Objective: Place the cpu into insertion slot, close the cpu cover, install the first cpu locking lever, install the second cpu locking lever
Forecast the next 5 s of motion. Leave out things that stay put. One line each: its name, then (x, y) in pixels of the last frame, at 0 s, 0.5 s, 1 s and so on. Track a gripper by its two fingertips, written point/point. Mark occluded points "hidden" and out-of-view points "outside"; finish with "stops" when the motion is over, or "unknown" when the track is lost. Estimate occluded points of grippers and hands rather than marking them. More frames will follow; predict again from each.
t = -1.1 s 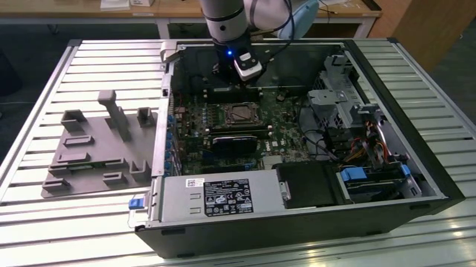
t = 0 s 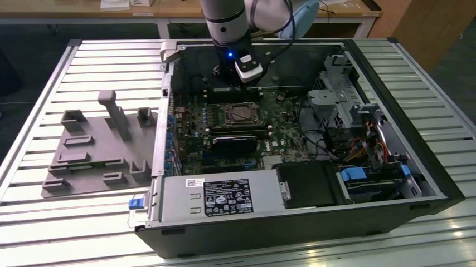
gripper: (246, 98)/(245, 98) (246, 100)/(246, 100) (246, 103)/(246, 103) (247, 105)/(246, 105) (246, 108)/(246, 108) (245, 110)/(245, 110) (244, 112)/(244, 112) stops

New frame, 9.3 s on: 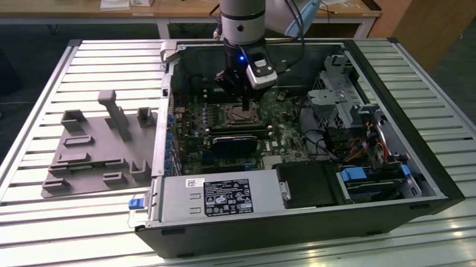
gripper: (246, 111)/(246, 111) (246, 114)/(246, 114) (247, 118)/(247, 118) (246, 120)/(246, 120) (242, 121)/(242, 121) (240, 123)/(240, 123) stops

